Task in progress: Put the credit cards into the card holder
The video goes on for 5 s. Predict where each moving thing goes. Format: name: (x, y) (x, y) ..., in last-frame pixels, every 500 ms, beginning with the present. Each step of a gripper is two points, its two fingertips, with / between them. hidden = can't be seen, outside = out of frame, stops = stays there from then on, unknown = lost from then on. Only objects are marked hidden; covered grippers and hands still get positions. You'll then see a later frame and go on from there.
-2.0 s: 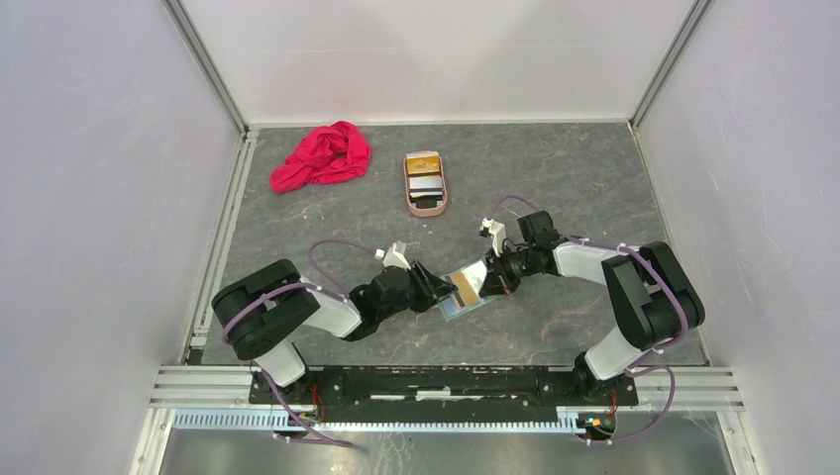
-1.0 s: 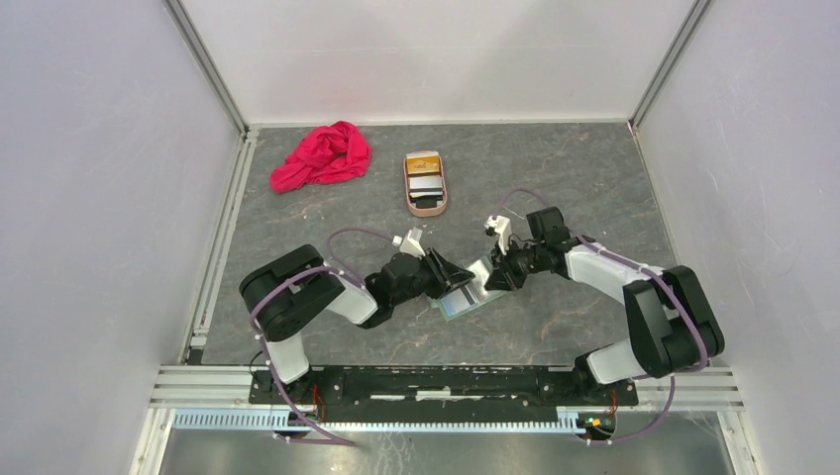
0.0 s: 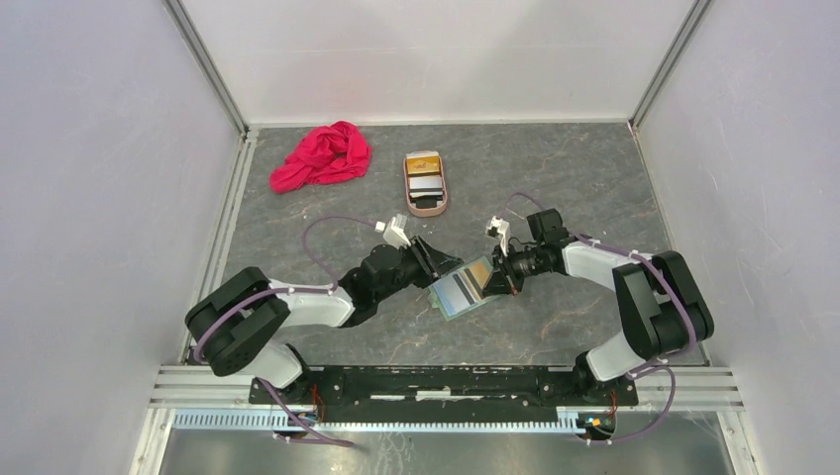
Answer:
robot's left gripper: (456, 265)/(461, 261) (446, 289)/(453, 285) (444, 294)/(451, 290) (446, 293)/(453, 289) (453, 288)/(460, 284) (460, 282)/(465, 277) (471, 282)/(474, 278) (482, 275)/(485, 271) (488, 278)/(492, 274) (484, 267)/(489, 265) (413, 219)/(441, 223)
robot's right gripper: (482, 292)/(482, 292) (483, 294)/(483, 294) (482, 294)/(482, 294) (482, 294)/(482, 294) (482, 294)/(482, 294) (482, 294)/(482, 294) (483, 293)/(483, 293) (491, 282)/(491, 282) (498, 278)/(498, 278) (506, 268)/(507, 267) (501, 268)/(501, 266)

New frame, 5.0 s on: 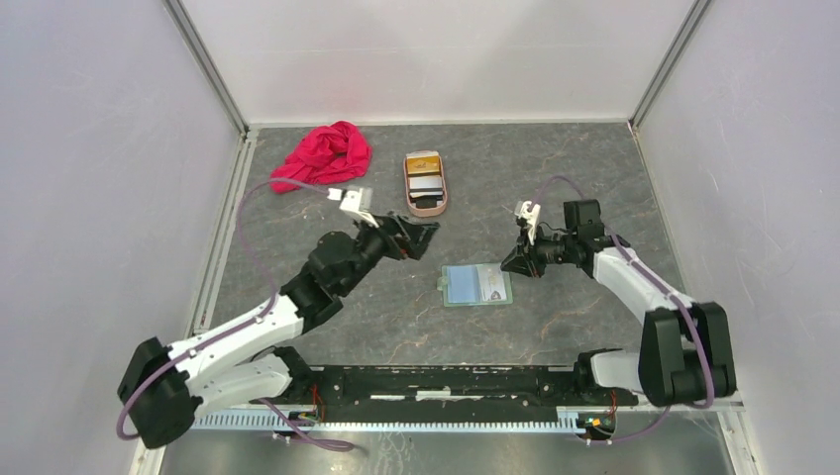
pink oval tray of cards: (425, 182) (425, 182) (425, 182) (425, 182) (425, 182) (426, 183) (428, 185) (435, 191) (445, 206) (458, 219) (461, 222)
orange credit card: (423, 165) (423, 165) (423, 165) (423, 165) (423, 165) (423, 165) (423, 166) (427, 175) (431, 192) (441, 209) (445, 210)
robot's left gripper: (409, 217)/(436, 222) (396, 185)/(424, 183) (387, 187)/(414, 181) (376, 199)/(396, 189) (380, 193)/(398, 184) (380, 193)/(398, 185) (380, 195)/(398, 187) (379, 194)/(398, 186) (380, 195)/(398, 188) (386, 196)/(403, 191) (408, 213)/(432, 212)
robot's right gripper: (501, 267)/(502, 264) (485, 214)/(490, 196) (452, 191)/(461, 181) (439, 171)/(445, 168) (441, 169)/(446, 168) (442, 173)/(445, 172) (444, 173)/(446, 172) (451, 178)/(452, 178) (456, 189)/(456, 189) (465, 202)/(466, 201) (469, 218)/(477, 203)

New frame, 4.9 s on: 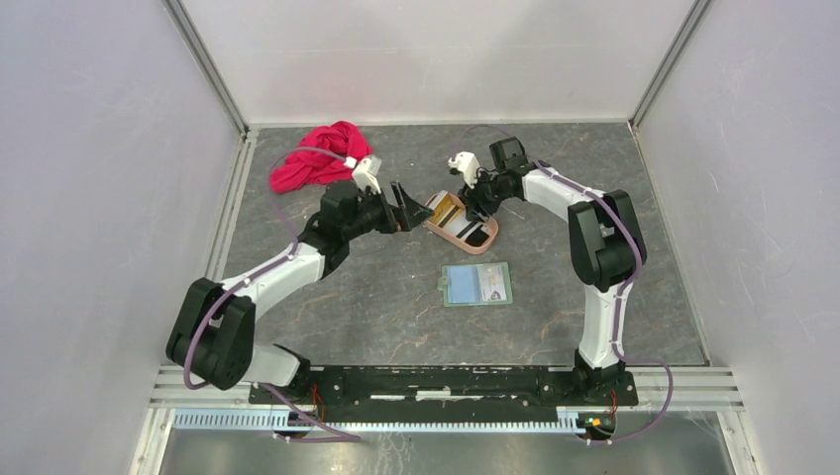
robot's left gripper: (408, 213)/(431, 211) (401, 165)/(431, 171) (420, 178)/(449, 196) (424, 187)/(445, 210) (429, 190)/(445, 210) (426, 193)/(440, 210) (427, 194)/(440, 209) (429, 195)/(440, 209) (429, 195)/(440, 206) (431, 196)/(439, 204) (436, 197)/(438, 200)
robot's right gripper: (469, 217)/(476, 204) (484, 199)/(494, 179) (485, 254)/(490, 234) (490, 255)/(495, 238) stops

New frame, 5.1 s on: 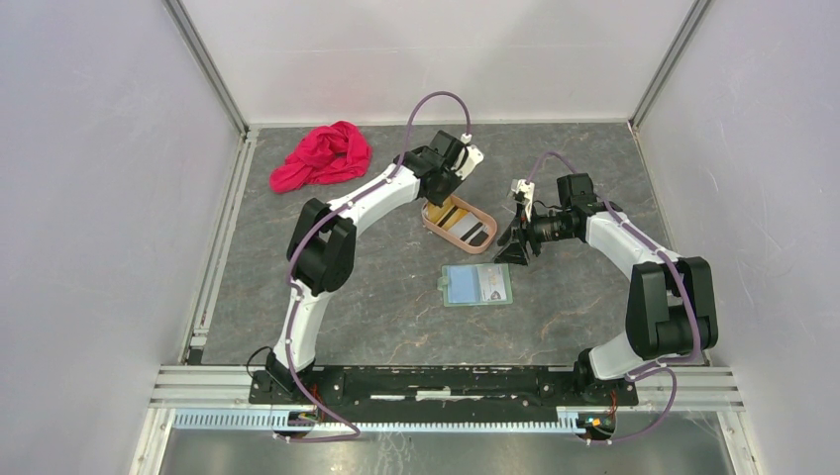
orange credit card: (440, 207) (439, 205) (447, 208) (456, 217) (456, 227) (466, 234) (474, 246) (476, 253) (478, 259) (488, 277) (490, 282)
robot's left gripper: (436, 196)/(438, 198) (443, 197)/(443, 197) (450, 193)/(450, 193) (456, 225)/(456, 225) (448, 220)/(448, 220) (460, 232)/(460, 232) (467, 243)/(467, 243) (470, 247)/(470, 247) (449, 240)/(457, 240) (434, 257)/(453, 257) (434, 269)/(453, 268)
robot's right gripper: (494, 259)/(498, 243) (494, 258)/(498, 242) (495, 257)/(499, 240) (492, 258)/(497, 242) (479, 254)/(481, 245) (479, 248)/(480, 242) (483, 243)/(484, 239) (484, 240)/(484, 240) (485, 249)/(485, 249) (495, 271)/(495, 271) (497, 273)/(497, 273)

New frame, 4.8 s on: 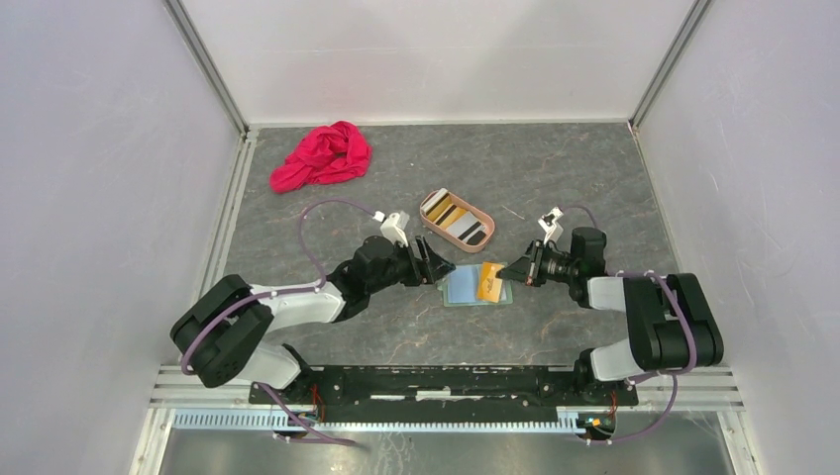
orange credit card: (491, 282) (488, 282) (488, 282) (487, 282) (484, 283) (484, 285) (482, 286) (477, 286) stops
robot's left gripper: (434, 267)/(453, 266) (436, 270)/(452, 269) (440, 275)/(453, 274) (437, 281)/(452, 279) (441, 282)/(454, 281) stops
robot's right gripper: (498, 273)/(498, 273) (496, 273)/(496, 273) (495, 273)/(495, 273) (494, 274)/(494, 274) (492, 274)/(492, 274) (491, 277)/(491, 277) (489, 277)/(489, 277) (482, 277)/(482, 277) (477, 277)/(477, 277) stops

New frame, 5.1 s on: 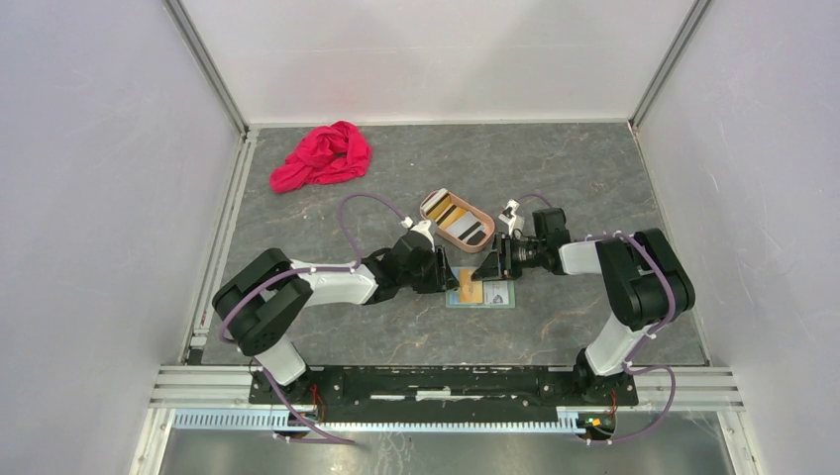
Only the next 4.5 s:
robot's left gripper: (446, 285)/(458, 285) (447, 288)/(457, 287) (445, 287)/(453, 287) (441, 286)/(447, 286) (442, 285)/(448, 284) (444, 284)/(449, 284) (449, 285)/(455, 285) (455, 284)/(460, 284) (472, 293)/(477, 292) (459, 289)/(467, 288)
robot's right gripper: (473, 276)/(479, 277) (466, 279)/(475, 279) (467, 281)/(479, 277) (469, 285)/(482, 275) (474, 287)/(486, 273) (478, 292)/(486, 280) (475, 296)/(480, 289) (482, 284)/(485, 279) stops

